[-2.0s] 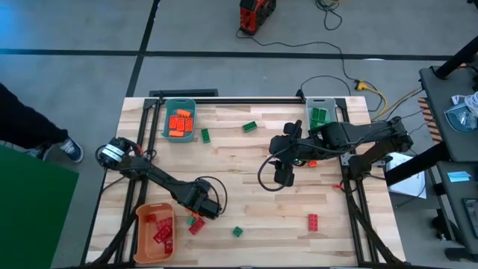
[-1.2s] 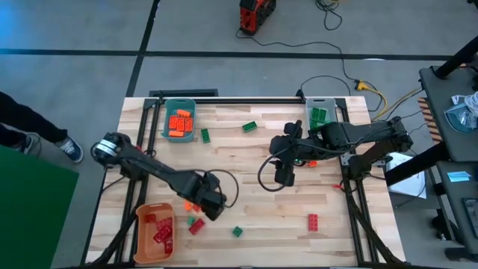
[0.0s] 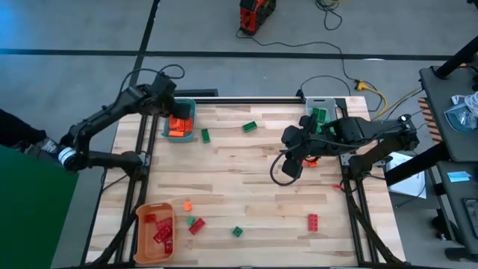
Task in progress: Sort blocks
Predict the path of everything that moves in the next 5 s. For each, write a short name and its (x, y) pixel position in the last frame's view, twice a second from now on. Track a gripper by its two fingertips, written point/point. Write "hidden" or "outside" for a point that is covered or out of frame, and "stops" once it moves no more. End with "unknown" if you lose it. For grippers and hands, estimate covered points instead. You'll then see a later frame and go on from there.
right gripper: (304, 163)/(302, 150) (304, 163)/(302, 150) (302, 160)/(302, 148) (301, 158)/(301, 145) (293, 152)/(293, 139) (277, 141)/(275, 128) (262, 131)/(257, 117) (255, 131)/(251, 117) (252, 132)/(248, 120) (252, 132)/(248, 122) (252, 133)/(250, 124)

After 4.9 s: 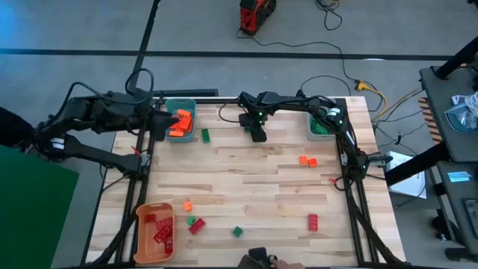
long green block: (250, 128) (251, 130) (252, 114) hidden hidden (320, 118) (320, 121) (320, 121) (320, 121) (316, 119) (313, 118)
left gripper: (179, 121)/(178, 117) (184, 121)/(183, 118) (185, 120)/(184, 117) (186, 119)/(184, 117) (186, 119)/(184, 116) (186, 119)/(184, 116) (186, 118)/(184, 116) (186, 118)/(184, 115) (186, 117)/(184, 115) (187, 117)/(185, 114) (193, 126)/(190, 121)
right gripper: (252, 132)/(249, 124) (252, 134)/(251, 126) (252, 118)/(254, 111) (288, 106)/(288, 99) (309, 109)/(312, 105) (316, 119)/(323, 117) (316, 121)/(323, 119) (316, 122)/(323, 120) (315, 122)/(324, 120) (314, 120)/(328, 117) (306, 127)/(320, 122)

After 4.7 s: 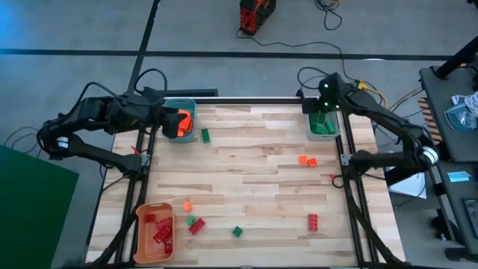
long red block: (313, 222) (313, 222) (313, 222) (313, 222) (313, 222) (313, 222) hidden hidden hidden (288, 190) (270, 182)
left gripper: (187, 117)/(186, 114) (196, 133)/(193, 125) (204, 149)/(200, 137) (208, 161)/(204, 148) (211, 171)/(209, 158) (212, 177)/(212, 163) (213, 176)/(212, 161) (214, 175)/(213, 159) (220, 173)/(220, 157) (227, 171)/(227, 156) (238, 181)/(241, 166)
right gripper: (314, 118)/(329, 116) (301, 133)/(314, 126) (289, 149)/(299, 137) (292, 172)/(302, 164) (299, 197)/(311, 194) (304, 214)/(316, 215) (306, 219)/(317, 220) (306, 221)/(316, 221) (297, 209)/(306, 207) (287, 197)/(296, 194) (270, 189)/(277, 184)

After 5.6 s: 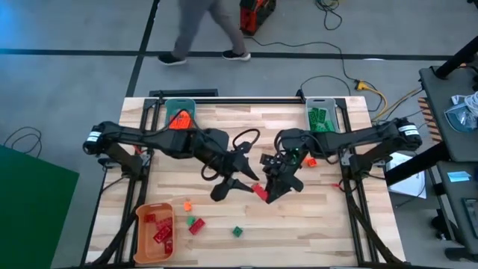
long red block: (260, 192) (259, 190) (261, 191) (248, 183) (209, 183) hidden hidden hidden hidden hidden hidden
left gripper: (254, 191)/(259, 180) (258, 193)/(263, 181) (259, 194)/(264, 185) (247, 187)/(251, 178) (207, 187)/(213, 180) (168, 208)/(175, 202) (151, 221)/(159, 217) (147, 224)/(156, 223) (145, 224)/(156, 225) (152, 220)/(163, 218) (163, 214)/(173, 206)
right gripper: (263, 200)/(268, 193) (262, 199)/(267, 191) (263, 200)/(268, 192) (267, 199)/(265, 193) (265, 181)/(261, 178) (258, 161)/(256, 159) (255, 155)/(254, 152) (255, 154)/(253, 152) (255, 154)/(253, 152) (254, 157)/(254, 153) (253, 162)/(254, 156)

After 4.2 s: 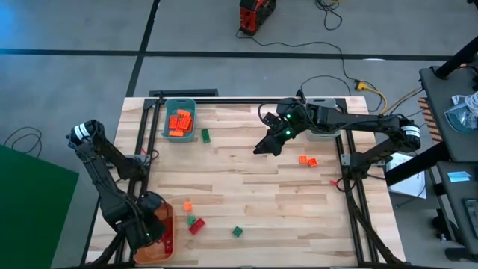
small green block: (238, 232) (238, 232) (238, 232) (238, 232) (238, 232) (238, 232) (238, 232) (238, 232) (238, 232) (238, 227) (239, 209)
left gripper: (145, 223)/(156, 226) (156, 218)/(167, 213) (167, 212)/(177, 201) (184, 204)/(193, 189) (222, 196)/(223, 185) (228, 217)/(232, 206) (234, 234)/(239, 224) (234, 236)/(240, 225) (235, 238)/(242, 227) (235, 233)/(242, 222) (238, 214)/(242, 204)
right gripper: (255, 154)/(253, 152) (254, 159)/(254, 154) (253, 164)/(254, 157) (255, 168)/(258, 158) (266, 166)/(270, 155) (269, 163)/(275, 153) (272, 160)/(278, 151) stops

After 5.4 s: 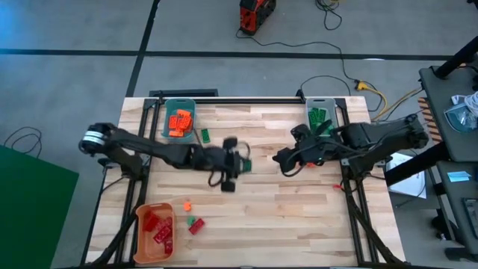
small green block: (246, 166) (251, 159) (256, 153) (259, 148) (260, 148) hidden hidden (320, 101) (318, 107) (318, 110) (317, 114)
left gripper: (246, 171)/(247, 161) (253, 165)/(254, 154) (260, 158)/(260, 147) (263, 154)/(265, 142) (263, 154)/(267, 140) (262, 158)/(261, 141) (249, 164)/(247, 147) (246, 164)/(244, 149) (239, 162)/(235, 146) (237, 156)/(231, 141) (236, 155)/(230, 140)
right gripper: (272, 158)/(277, 152) (267, 156)/(270, 150) (262, 153)/(264, 148) (258, 151)/(259, 146) (255, 149)/(256, 145) (261, 148)/(263, 145) (298, 123)/(300, 117) (317, 102)/(324, 99) (314, 108)/(323, 105) stops

